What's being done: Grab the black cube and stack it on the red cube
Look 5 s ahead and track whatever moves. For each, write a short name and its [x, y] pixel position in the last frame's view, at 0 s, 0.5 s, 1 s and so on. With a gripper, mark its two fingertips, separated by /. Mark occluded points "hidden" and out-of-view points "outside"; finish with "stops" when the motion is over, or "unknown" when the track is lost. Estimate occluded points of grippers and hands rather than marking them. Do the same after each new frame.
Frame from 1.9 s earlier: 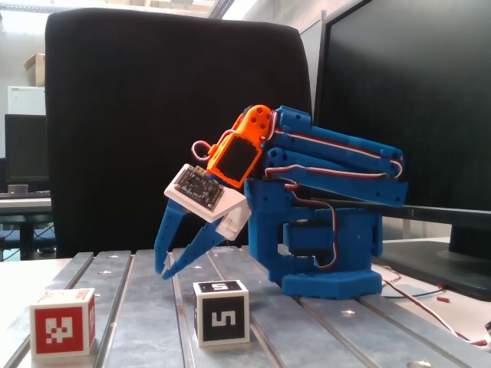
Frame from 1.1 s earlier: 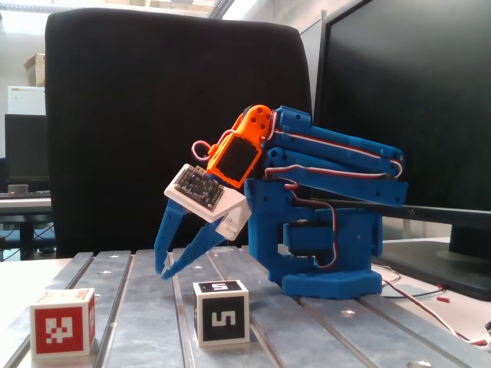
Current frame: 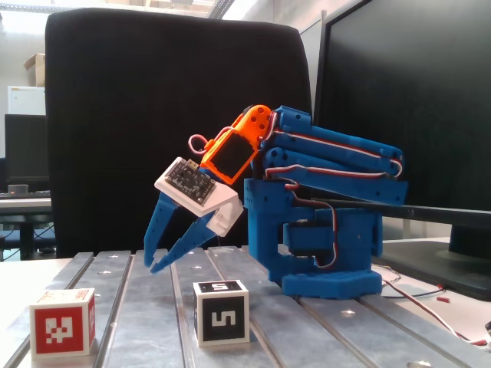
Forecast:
gripper: [147, 269]/[147, 269] [130, 256]/[130, 256] [128, 224]/[128, 224] [147, 214]/[147, 214] [200, 245]/[200, 245] [224, 253]/[224, 253] [220, 275]/[222, 286] [221, 278]/[226, 293] [225, 281]/[230, 297] [226, 291]/[232, 310] [221, 301]/[226, 320]

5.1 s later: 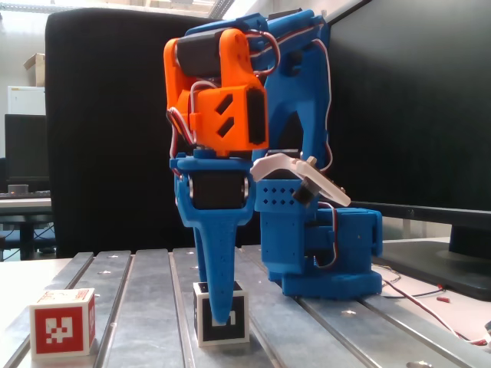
black cube: [221, 313] [221, 313] [221, 312] [218, 306] [211, 293] [176, 263] [134, 243] [99, 240] [70, 240] [61, 258] [60, 263]
gripper: [221, 301]/[226, 321] [225, 313]/[230, 334] [226, 314]/[232, 335] [228, 314]/[232, 328] [222, 308]/[224, 322] [182, 265]/[177, 272] [158, 266]/[130, 273] [97, 253]/[56, 259] [98, 255]/[56, 259] [83, 276]/[40, 279] [85, 281]/[42, 285]

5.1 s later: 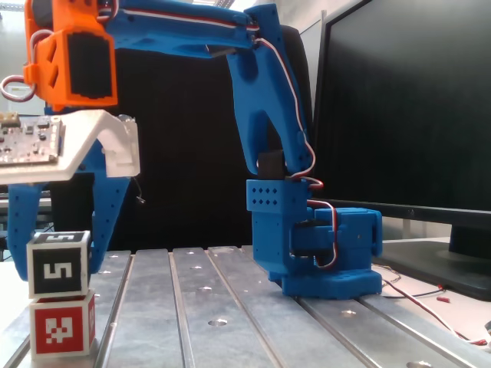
gripper: [86, 282]/[43, 285] [87, 282]/[43, 285] [90, 290]/[47, 294] [90, 291]/[47, 295] [91, 290]/[6, 299] [98, 250]/[14, 259] [75, 228]/[33, 231] [72, 203]/[71, 203] [89, 216]/[88, 216] [120, 229]/[120, 229] [135, 240]/[135, 239]

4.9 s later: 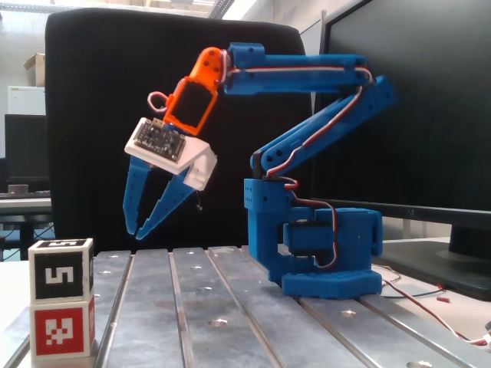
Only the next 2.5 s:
gripper: [133, 236]/[133, 236] [144, 251]/[144, 251] [141, 254]/[141, 253] [149, 268]/[148, 268] [159, 274]/[159, 274] [165, 277]/[164, 277]

